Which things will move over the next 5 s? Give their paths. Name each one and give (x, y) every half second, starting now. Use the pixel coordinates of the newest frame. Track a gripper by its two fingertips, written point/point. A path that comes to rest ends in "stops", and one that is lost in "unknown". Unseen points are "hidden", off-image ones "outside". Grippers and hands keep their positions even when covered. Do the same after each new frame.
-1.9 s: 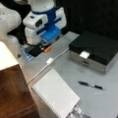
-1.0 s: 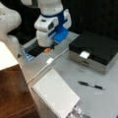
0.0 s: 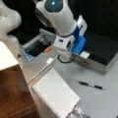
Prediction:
white spiral notebook: (56, 94) (56, 94) (56, 94) (56, 94) (56, 94) (56, 94) (56, 95) (56, 95) (57, 95) (62, 94) (69, 92)
gripper: (74, 54)/(81, 41) (79, 56)/(86, 42) (79, 57)/(86, 43) (78, 59)/(85, 45) (80, 60)/(85, 47) (81, 63)/(85, 50) (80, 62)/(84, 49) (80, 62)/(84, 49) (81, 59)/(82, 53) (81, 56)/(81, 56) (81, 57)/(81, 55)

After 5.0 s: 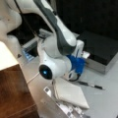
black jewelry box lid: (96, 44) (96, 44) (96, 44) (96, 44) (96, 44) (96, 44) (96, 44) (96, 43) (97, 41) (98, 39) (99, 35)
gripper: (81, 58)/(81, 55) (79, 61)/(82, 51) (80, 61)/(84, 48) (80, 60)/(84, 48) (81, 60)/(84, 49) (83, 54)/(84, 51) (84, 53)/(84, 52) (84, 51)/(85, 50) (85, 49)/(85, 47) (86, 42)/(87, 40) (88, 33)/(88, 31)

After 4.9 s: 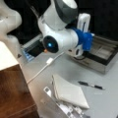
black jewelry box lid: (98, 35) (100, 33) (101, 30) (102, 27) (103, 26) (104, 24) (105, 24) (105, 23) (106, 23) (107, 22) (107, 22)
gripper: (88, 34)/(88, 32) (90, 28)/(90, 26) (93, 21)/(94, 19) (95, 16)/(96, 15) (98, 12)/(98, 11) (100, 10)/(101, 8) (103, 8)/(103, 7) (105, 15)/(108, 0) (108, 16)/outside (110, 14)/outside (109, 13)/outside

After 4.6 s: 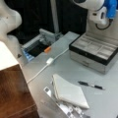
gripper: (110, 14)/outside (109, 13)/outside (105, 13)/outside (98, 17)/(106, 1) (90, 20)/(98, 5) (79, 23)/(86, 10) (69, 27)/(77, 14) (59, 28)/(68, 17) (48, 32)/(58, 22) (42, 34)/(52, 25) (41, 36)/(51, 28)

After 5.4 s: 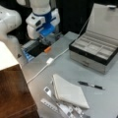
gripper: (41, 40)/(51, 33) (41, 44)/(51, 38) (41, 45)/(50, 39) (44, 44)/(46, 43) (45, 44)/(45, 44) (46, 47)/(46, 47) (47, 48)/(47, 48) (48, 51)/(48, 51) (49, 53)/(49, 53) (50, 54)/(50, 54) (50, 58)/(50, 58)

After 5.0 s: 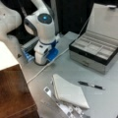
gripper: (50, 58)/(50, 58) (51, 60)/(51, 60) (52, 60)/(52, 60) (52, 56)/(52, 56) (50, 49)/(50, 49) (50, 48)/(50, 48) (53, 51)/(53, 51) (52, 50)/(52, 50) (52, 50)/(52, 50) (52, 51)/(52, 51) (51, 52)/(51, 52)

